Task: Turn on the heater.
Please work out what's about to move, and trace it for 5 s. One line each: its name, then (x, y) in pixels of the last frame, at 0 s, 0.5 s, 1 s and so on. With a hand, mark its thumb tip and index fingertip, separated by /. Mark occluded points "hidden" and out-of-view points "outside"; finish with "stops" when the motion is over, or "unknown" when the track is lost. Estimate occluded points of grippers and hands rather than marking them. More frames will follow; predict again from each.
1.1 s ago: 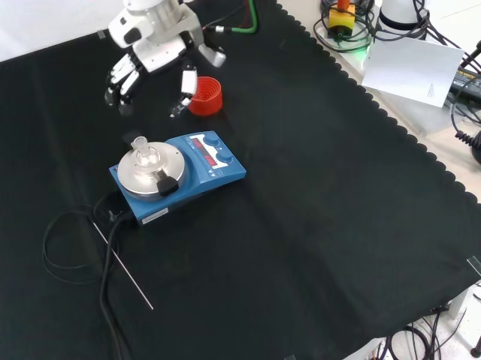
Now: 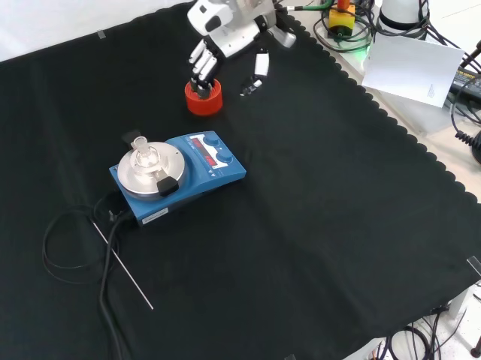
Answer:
white and black five-fingered robot hand: (243, 94)/(203, 95) (247, 102)/(210, 107) (252, 109)/(217, 119) (254, 115)/(221, 128) (254, 119)/(221, 135) (253, 124)/(221, 143) (252, 127)/(221, 147) (252, 128)/(220, 148) stops

